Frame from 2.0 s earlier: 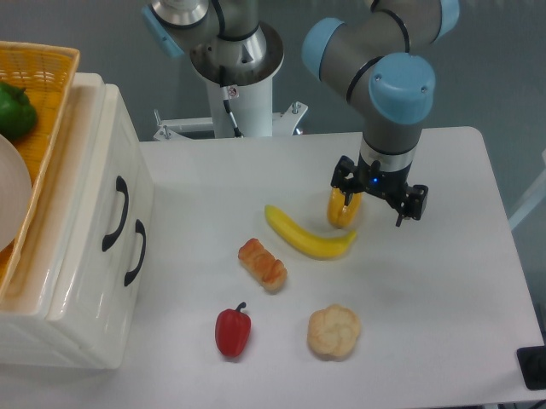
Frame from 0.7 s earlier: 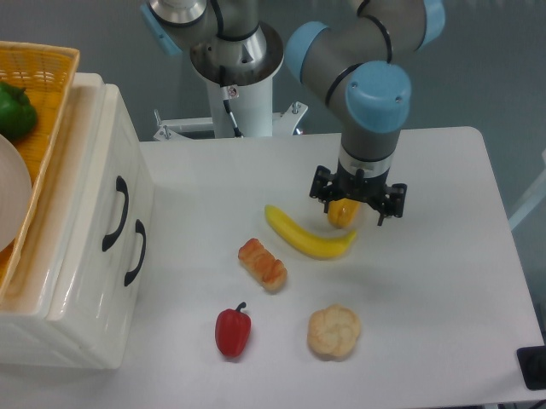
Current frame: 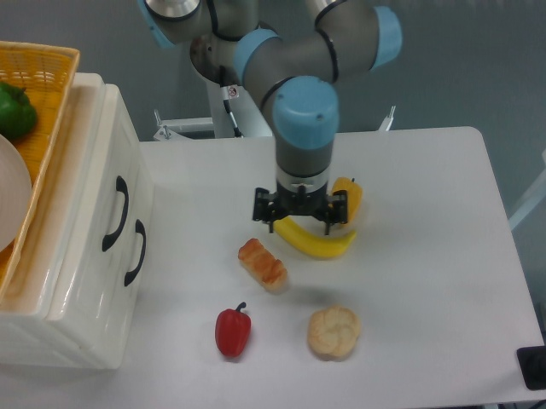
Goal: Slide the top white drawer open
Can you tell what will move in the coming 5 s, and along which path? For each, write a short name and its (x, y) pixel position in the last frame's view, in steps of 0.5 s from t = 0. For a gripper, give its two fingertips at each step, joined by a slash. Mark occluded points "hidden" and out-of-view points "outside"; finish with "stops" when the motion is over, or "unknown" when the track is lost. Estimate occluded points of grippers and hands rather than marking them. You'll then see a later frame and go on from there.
gripper: (323, 230)/(273, 228) (275, 234)/(224, 234) (234, 231)/(182, 229) (219, 231)/(165, 228) (202, 226)/(148, 222) (193, 220)/(139, 215) (183, 218)/(129, 212) (175, 219)/(121, 211) (175, 219)/(121, 211) stops

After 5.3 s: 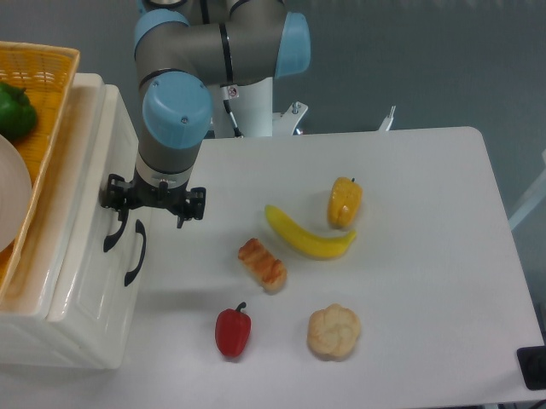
white drawer with black handle: (37, 212) (42, 213) (48, 214) (56, 215) (72, 216) (93, 217) (113, 218) (122, 218) (130, 218) stops
gripper: (177, 223)/(123, 216) (184, 225)/(131, 218) (192, 224)/(138, 219) (199, 224)/(146, 220) (213, 224)/(160, 221) (238, 224)/(186, 224) (257, 223)/(205, 224) (265, 224)/(213, 222) (277, 225)/(225, 222) (285, 226)/(234, 225) (278, 230)/(227, 229)

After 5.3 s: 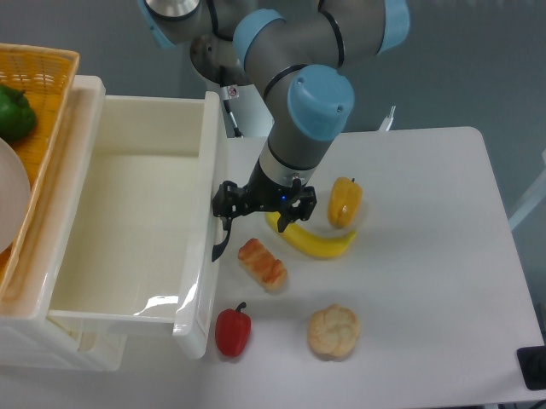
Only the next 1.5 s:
gripper: (277, 227)/(227, 225) (283, 222)/(233, 220) (280, 217)/(231, 216) (301, 218)/(251, 218)

